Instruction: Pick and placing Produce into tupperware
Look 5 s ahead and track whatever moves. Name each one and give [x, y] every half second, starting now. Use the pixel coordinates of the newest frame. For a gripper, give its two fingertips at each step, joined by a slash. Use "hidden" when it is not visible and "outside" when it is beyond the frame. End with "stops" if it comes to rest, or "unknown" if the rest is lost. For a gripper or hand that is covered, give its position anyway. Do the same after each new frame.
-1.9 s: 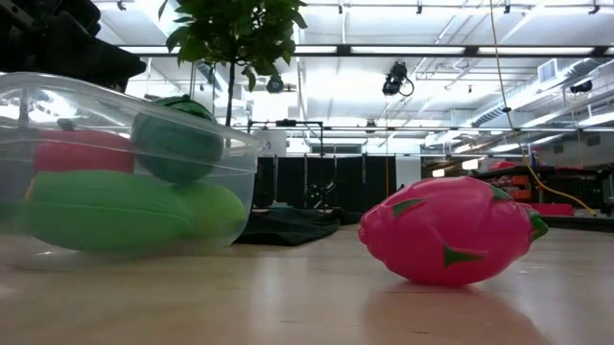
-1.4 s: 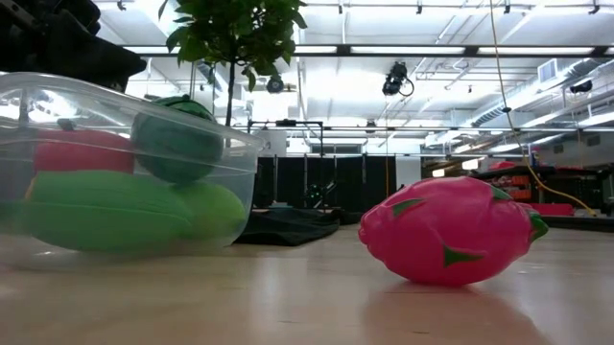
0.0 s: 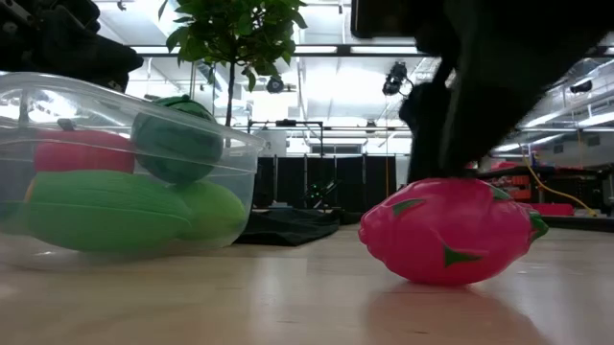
pink toy dragon fruit: [451, 231] [451, 231] [451, 231] [434, 215] [416, 199] [376, 148] [306, 61] [255, 28] [219, 37] [200, 65] [184, 97]
robot's left gripper: [140, 62]/[134, 57] [140, 62]/[134, 56] [140, 62]/[134, 56] [140, 61]/[134, 56] [140, 61]/[134, 56] [140, 61]/[134, 55] [140, 60]/[134, 55] [140, 60]/[134, 55] [140, 60]/[135, 55] [142, 49]/[135, 43] [142, 48]/[136, 43]
robot's right gripper: [452, 178]/[413, 206] [480, 278]/[430, 267] [463, 262]/[419, 259] [458, 262]/[423, 260] [454, 261]/[426, 259] [390, 174]/[369, 191] [314, 62]/[305, 96] [250, 55]/[251, 78] [200, 43]/[204, 64] [185, 44]/[188, 63] [159, 108]/[162, 122]

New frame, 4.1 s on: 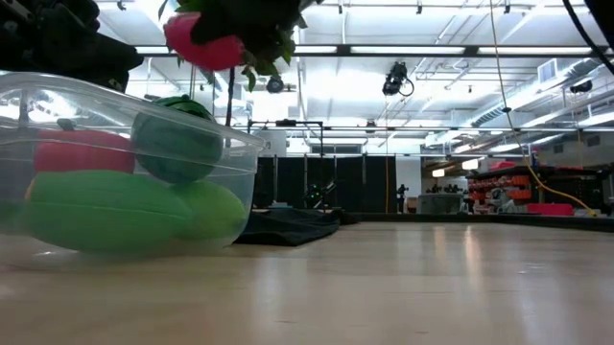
pink toy dragon fruit: [212, 39] [197, 71] [181, 103] [170, 130] [181, 172] [188, 185] stops
clear plastic tub: [120, 171] [122, 170] [125, 169] [127, 169] [130, 169] stops
robot's left gripper: [140, 60]/[134, 55] [142, 48]/[136, 42] stops
robot's right gripper: [200, 44]/[203, 65] [175, 64]/[178, 82] [155, 108]/[158, 123] [157, 123]/[159, 139] [165, 127]/[166, 144] [175, 80]/[175, 103] outside outside outside/[457, 1] [483, 3]/[459, 32] [487, 34]/[468, 54]

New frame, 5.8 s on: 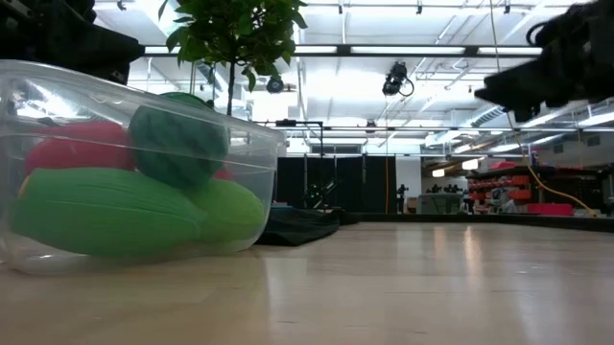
robot's left gripper: [142, 51]/[136, 46] [142, 51]/[136, 46] [139, 46]/[138, 46] [148, 14]/[148, 14] [155, 42]/[155, 42] [152, 74]/[152, 74] [152, 67]/[152, 67] [152, 72]/[152, 72] [153, 80]/[150, 77] stops
robot's right gripper: [483, 80]/[473, 91] [488, 75]/[479, 83] [484, 82]/[483, 82] [483, 86]/[483, 86] [483, 87]/[483, 87] [479, 90]/[479, 90] [477, 94]/[477, 94] stops

